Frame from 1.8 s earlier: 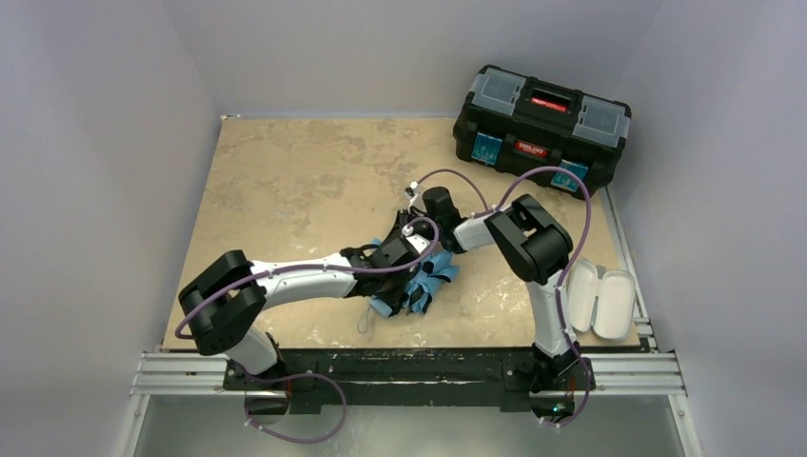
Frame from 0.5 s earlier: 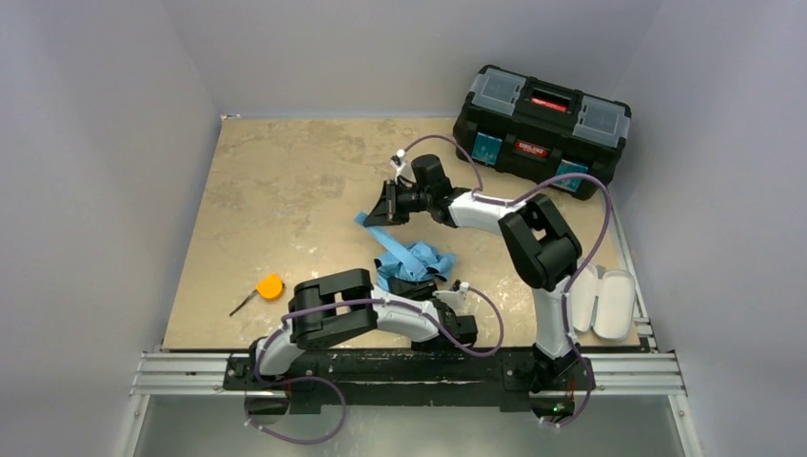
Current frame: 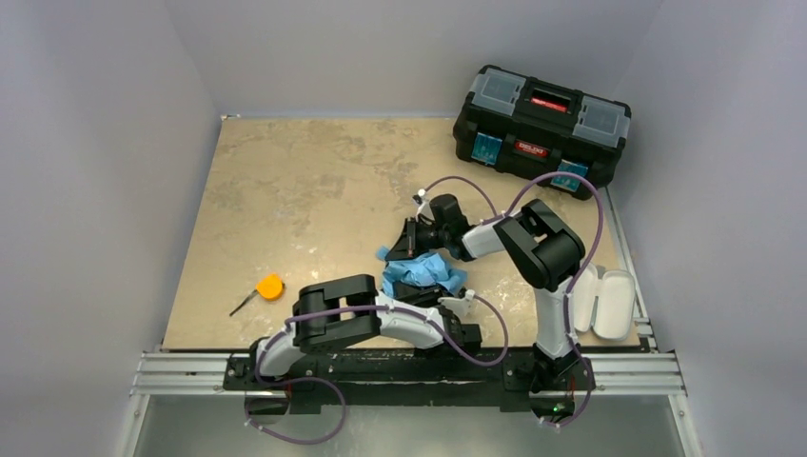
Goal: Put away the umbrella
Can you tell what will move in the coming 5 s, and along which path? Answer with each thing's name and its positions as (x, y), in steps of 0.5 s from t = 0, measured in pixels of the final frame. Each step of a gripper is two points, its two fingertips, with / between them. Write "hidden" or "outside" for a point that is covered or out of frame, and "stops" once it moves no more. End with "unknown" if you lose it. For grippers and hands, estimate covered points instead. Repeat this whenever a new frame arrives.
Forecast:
robot's left gripper: (396, 285)/(398, 294) (389, 285)/(403, 313) (391, 286)/(415, 317) (364, 281)/(395, 302) (396, 291)/(415, 307) (399, 287)/(404, 292) (379, 266)/(384, 271) (385, 279)/(393, 291) (387, 289)/(410, 317) (370, 267)/(383, 276) (373, 272)/(383, 278)
robot's right gripper: (387, 259)/(387, 260) (390, 261)/(390, 262) (389, 261)/(390, 261) (389, 260)/(390, 260) (389, 260)/(390, 260) (385, 253)/(386, 253) (372, 224)/(372, 224) (386, 250)/(387, 251) (393, 261)/(394, 261) stops

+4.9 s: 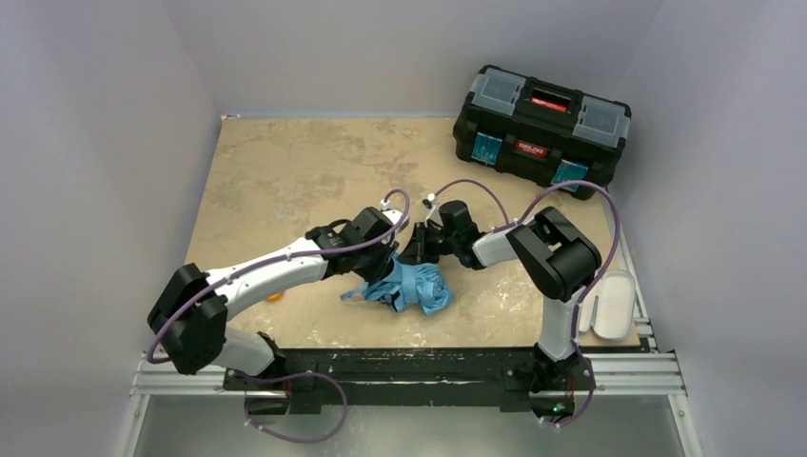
robot's left gripper: (372, 268)/(381, 274) (380, 289)/(395, 297) (361, 264)/(388, 280) (381, 284)/(405, 301) (401, 292)/(407, 298) (381, 272)/(386, 278) (385, 282)/(388, 288) (381, 281)/(389, 297) (382, 287)/(403, 313) (364, 267)/(390, 286) (384, 284)/(405, 297)
robot's right gripper: (396, 262)/(397, 262) (394, 257)/(394, 257) (394, 259)/(394, 259) (393, 260)/(394, 260) (391, 255)/(392, 255) (373, 221)/(374, 221) (385, 252)/(386, 252) (390, 254)/(390, 254) (393, 261)/(394, 261) stops

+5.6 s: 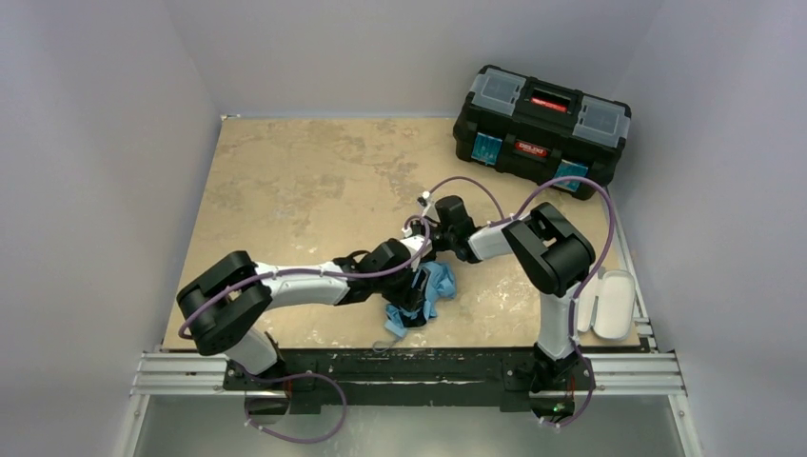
blue folding umbrella: (420, 293) (409, 287) (390, 276) (390, 280) (390, 286) (388, 291) (386, 292) (389, 291) (397, 288) (397, 284) (397, 280)
robot's left gripper: (406, 295)/(423, 306) (415, 297)/(421, 301) (376, 274)/(383, 280) (382, 279)/(385, 286) (375, 277)/(388, 298) (374, 290)/(401, 314) (358, 293)/(388, 310) (375, 302)/(383, 307) (386, 300)/(394, 306) (385, 298)/(393, 305) (382, 286)/(388, 295)
robot's right gripper: (393, 261)/(394, 262) (393, 261)/(393, 261) (373, 222)/(373, 222) (385, 250)/(385, 250) (389, 258)/(390, 258) (389, 262)/(389, 262) (389, 262)/(389, 262) (393, 254)/(394, 254) (392, 245)/(393, 245) (377, 254)/(378, 254) (373, 250)/(374, 250)

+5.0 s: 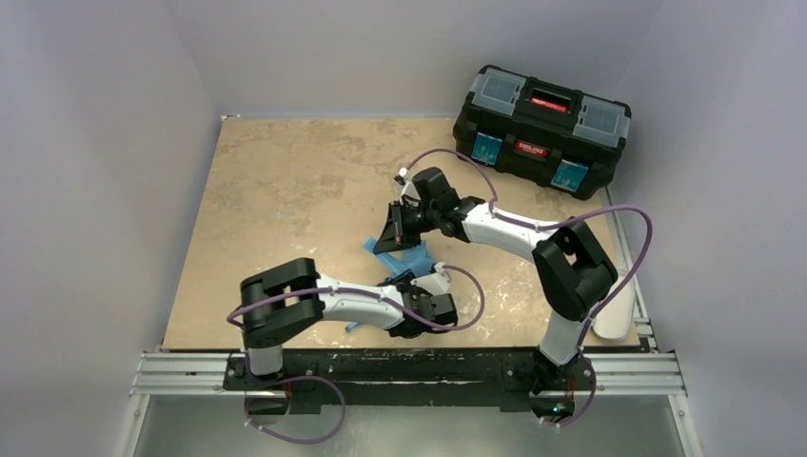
blue folding umbrella: (397, 280) (398, 283) (404, 289) (408, 293) (410, 295) (414, 290) (397, 281) (385, 277) (385, 281) stops
robot's left gripper: (381, 287)/(388, 295) (381, 288)/(384, 296) (386, 293)/(391, 305) (387, 298)/(406, 324) (376, 281)/(397, 301) (395, 301)/(403, 308) (373, 282)/(382, 287) (367, 287)/(372, 294) (365, 288)/(384, 310) (376, 280)/(405, 296) (365, 287)/(389, 295)
robot's right gripper: (373, 250)/(374, 250) (371, 258)/(372, 258) (389, 272)/(389, 272) (391, 272)/(392, 272) (391, 272)/(392, 272) (391, 270)/(392, 270) (372, 235)/(373, 235) (379, 252)/(380, 252) stops

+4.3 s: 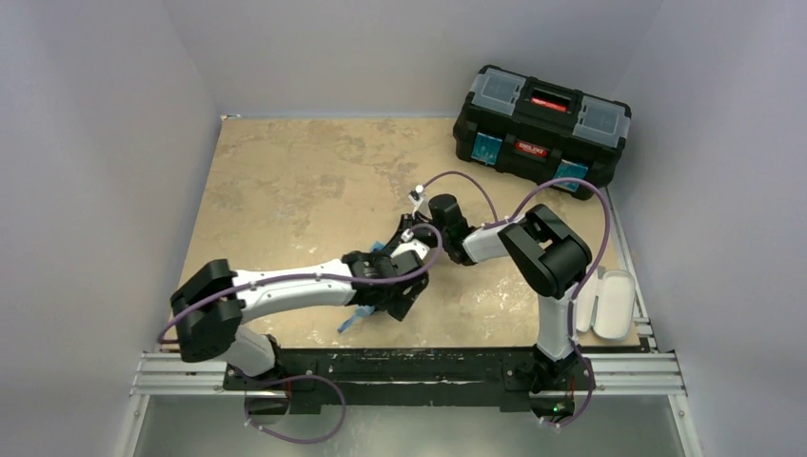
blue folding umbrella: (386, 283) (387, 283) (388, 284) (391, 282) (390, 280) (387, 277) (387, 271) (387, 264) (388, 266) (389, 272) (390, 277)
robot's left gripper: (371, 289)/(398, 308) (366, 286)/(391, 296) (377, 293)/(388, 296) (384, 293)/(391, 296) (376, 286)/(384, 291) (376, 288)/(384, 293) (377, 272)/(384, 278) (377, 265)/(382, 272) (381, 280)/(383, 286) (383, 287)/(386, 295) (386, 290)/(402, 318)
robot's right gripper: (381, 255)/(382, 255) (382, 255)/(382, 255) (382, 255)/(382, 256) (385, 253)/(385, 253) (380, 254)/(380, 255) (370, 253)/(370, 253) (365, 243)/(366, 243) (363, 242)/(364, 242) (369, 259)/(370, 259) stops

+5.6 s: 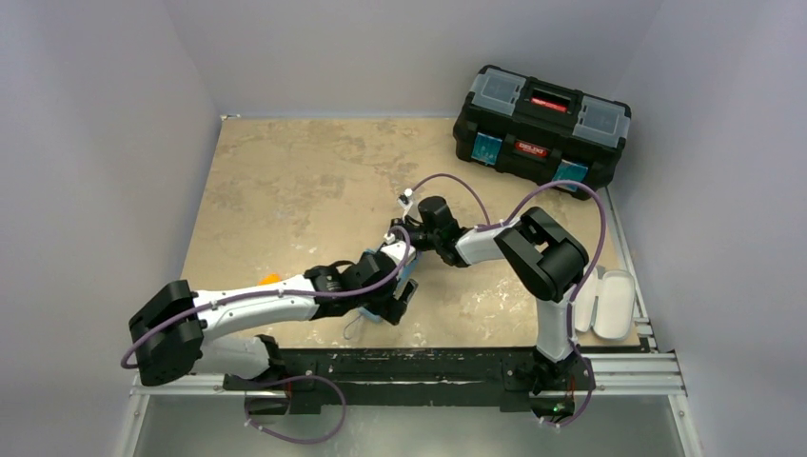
robot's left gripper: (375, 290)/(404, 310) (363, 285)/(391, 298) (381, 287)/(387, 289) (368, 283)/(376, 288) (367, 278)/(372, 284) (381, 285)/(384, 292) (384, 286)/(385, 293) (386, 285)/(389, 304) (390, 295)/(411, 320) (366, 286)/(397, 300) (385, 292)/(393, 294)

